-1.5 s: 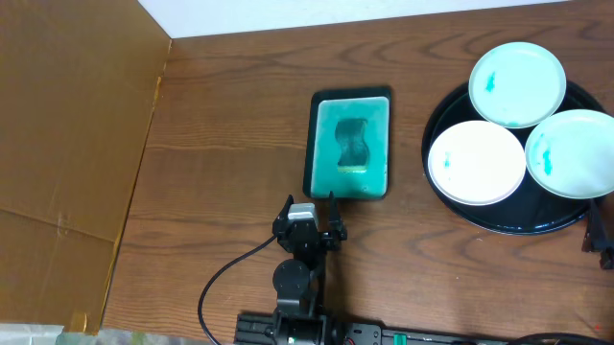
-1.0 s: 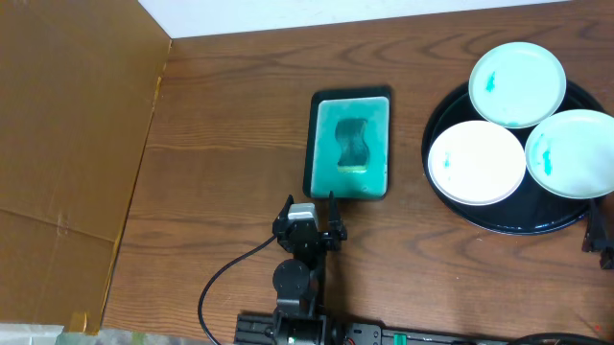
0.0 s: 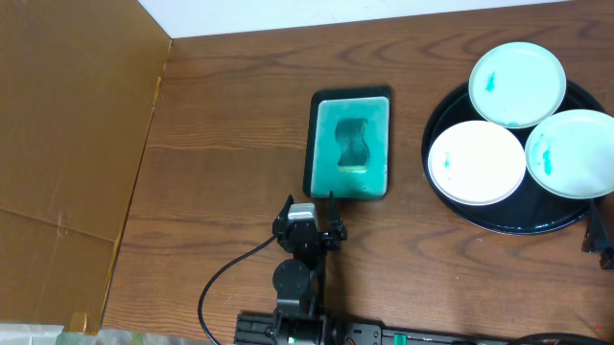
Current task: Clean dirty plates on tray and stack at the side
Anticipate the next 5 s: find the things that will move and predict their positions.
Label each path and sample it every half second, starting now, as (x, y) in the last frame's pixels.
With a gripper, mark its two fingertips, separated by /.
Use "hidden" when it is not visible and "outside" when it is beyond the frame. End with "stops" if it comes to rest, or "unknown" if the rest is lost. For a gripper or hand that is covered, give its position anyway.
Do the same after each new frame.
green and yellow sponge: (352, 145) (352, 145) (352, 145) (352, 145) (352, 145) (352, 145) (349, 141) (340, 120) (339, 120) (346, 140) (339, 128)
left gripper: (291, 196)/(332, 193) (300, 171)/(345, 174) (309, 147)/(358, 156) (316, 125)/(356, 128) (328, 128)/(361, 127) (336, 142)/(362, 139) (338, 139)/(357, 137) (329, 120)/(349, 119) (328, 120)/(347, 119) (334, 139)/(353, 138) (328, 128)/(347, 127)

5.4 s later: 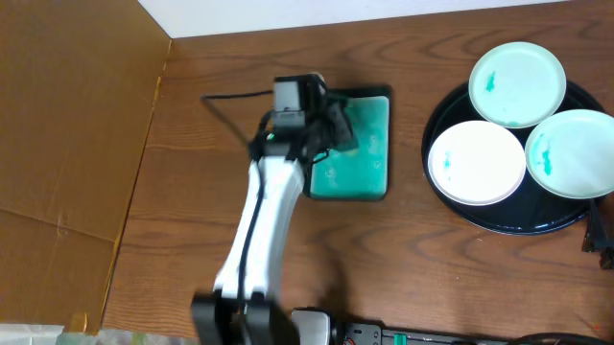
green and yellow sponge: (341, 126) (435, 136) (462, 150) (477, 157) stops
left gripper: (329, 126)/(348, 125) (422, 130)/(441, 137) (449, 143)/(471, 152) (446, 136)/(479, 148) (401, 115)/(439, 128) (398, 118)/(436, 133) (396, 119)/(435, 134) (396, 119)/(435, 134) (396, 119)/(435, 134) (398, 120)/(436, 135) (413, 127)/(450, 142)
right gripper: (592, 200)/(612, 199) (592, 200)/(612, 199) (591, 197)/(612, 197) (595, 197)/(612, 194) (587, 149)/(574, 107) (516, 140)/(524, 106) (502, 143)/(518, 115) (498, 150)/(518, 126) (496, 151)/(516, 127) (507, 156)/(523, 136) (514, 158)/(527, 143)

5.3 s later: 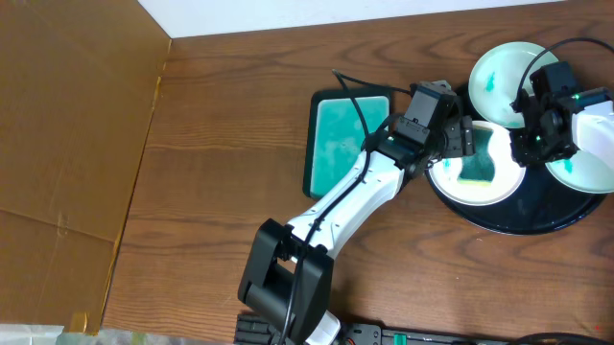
green and yellow sponge: (475, 156) (475, 156) (475, 156) (475, 156) (475, 156) (475, 156) (475, 156) (473, 156) (460, 150) (451, 146) (466, 154)
left gripper: (435, 137)/(469, 150) (451, 146)/(481, 158) (457, 151)/(486, 162) (458, 151)/(487, 163) (458, 151)/(487, 164) (459, 151)/(487, 165) (461, 152)/(487, 167) (462, 153)/(485, 167) (449, 147)/(470, 158) (441, 143)/(460, 151) (454, 149)/(474, 156)

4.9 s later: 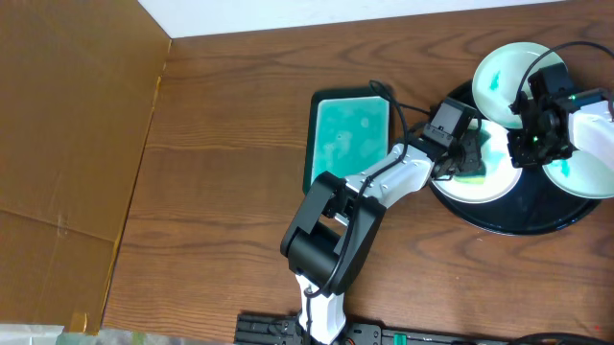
green and yellow sponge: (470, 156) (448, 144) (439, 138) (430, 133) (411, 128) (355, 128) (318, 136) (318, 138) (329, 135) (364, 129) (416, 129)
white plate: (474, 161) (472, 159) (472, 160) (472, 161) (472, 161) (472, 144) (474, 108) (475, 112) (475, 134) (480, 157) (483, 163)
left gripper: (459, 151)/(478, 158) (437, 141)/(457, 149) (429, 135)/(448, 142) (420, 129)/(439, 136) (402, 124)/(421, 130) (346, 124)/(365, 129) (309, 132)/(329, 136) (309, 135)/(329, 138) (319, 133)/(338, 134) (352, 130)/(371, 128) (402, 128)/(422, 131)
right gripper: (512, 156)/(519, 148) (511, 156)/(518, 148) (511, 156)/(518, 148) (511, 156)/(518, 148) (509, 154)/(516, 146) (496, 134)/(503, 128) (484, 92)/(493, 89) (481, 92)/(490, 90) (495, 121)/(503, 117) (516, 151)/(522, 144) (521, 164)/(526, 157)

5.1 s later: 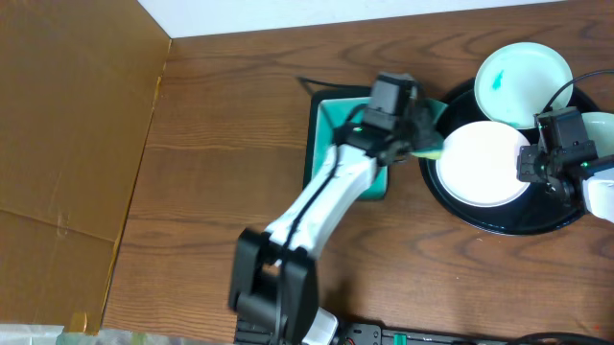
green and yellow sponge: (427, 129) (463, 150) (470, 164) (469, 160) (469, 156) (463, 149) (440, 124) (384, 103) (349, 117) stops
white plate: (484, 164) (483, 161) (483, 158) (482, 156) (481, 154) (481, 152) (477, 154) (471, 151) (492, 115) (504, 96) (496, 101)
mint green plate: (524, 85) (527, 83) (531, 82) (535, 83) stops
left gripper: (413, 127)/(432, 131) (451, 147)/(470, 151) (460, 159)/(479, 164) (458, 155)/(477, 160) (457, 151)/(476, 156) (451, 146)/(471, 152) (430, 124)/(449, 132) (375, 106)/(395, 114) (341, 119)/(361, 126) stops
right gripper: (522, 167)/(527, 160) (520, 165)/(525, 158) (519, 163)/(524, 156) (518, 163)/(523, 156) (518, 162)/(522, 155) (517, 162)/(522, 155) (514, 163)/(519, 156) (506, 159)/(511, 151) (517, 119)/(524, 113) (514, 86)/(523, 82) (498, 83)/(507, 80)

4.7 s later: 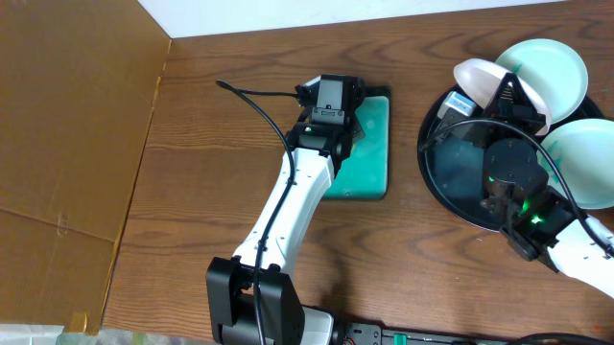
white plate: (502, 97) (491, 104) (517, 86) hidden hidden hidden hidden hidden hidden hidden hidden
mint green plate: (537, 82) (537, 82) (537, 82) (537, 82) (537, 82) (537, 82) (537, 82) (537, 82) (537, 82) (536, 84) (511, 96)
right gripper: (506, 80)/(514, 76) (493, 86)/(501, 82) (543, 99)/(550, 93) outside outside outside (605, 73)/(612, 56) (589, 80)/(600, 62) (581, 83)/(591, 69) (580, 83)/(586, 74) (553, 90)/(557, 83)

